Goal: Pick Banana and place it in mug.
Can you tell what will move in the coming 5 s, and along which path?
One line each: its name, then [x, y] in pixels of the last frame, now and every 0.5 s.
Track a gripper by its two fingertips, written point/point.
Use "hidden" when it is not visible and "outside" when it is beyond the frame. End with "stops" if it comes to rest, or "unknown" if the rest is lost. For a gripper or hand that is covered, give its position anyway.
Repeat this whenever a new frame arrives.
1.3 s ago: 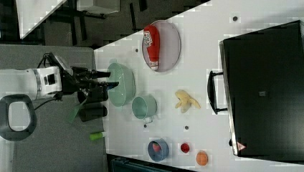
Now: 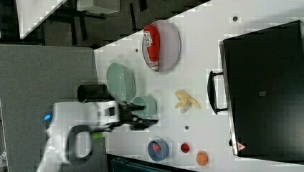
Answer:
yellow peeled toy banana: [186, 101] [186, 101] [186, 101] [182, 100] [173, 97] [141, 94] [104, 99] [111, 105] [123, 109] [135, 108] [139, 108]
black two-finger gripper: [158, 121]/[145, 108] [173, 116]/[163, 107] [188, 111]/[181, 107] [192, 107]/[187, 106] [181, 105]/[176, 104] [149, 103]/[144, 103] [113, 108]/[108, 112] [118, 114]/[112, 114] [127, 117]/[119, 115] [136, 117]/[129, 112] [128, 117]/[120, 107]

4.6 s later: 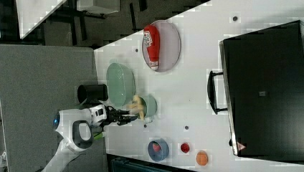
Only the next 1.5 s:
yellow peeled toy banana: [137, 107] [139, 108] [141, 109] [143, 109]
black two-finger gripper: [137, 117]/[130, 112] [126, 117]/[119, 106] [115, 117]/[107, 100] [104, 117]/[96, 94]

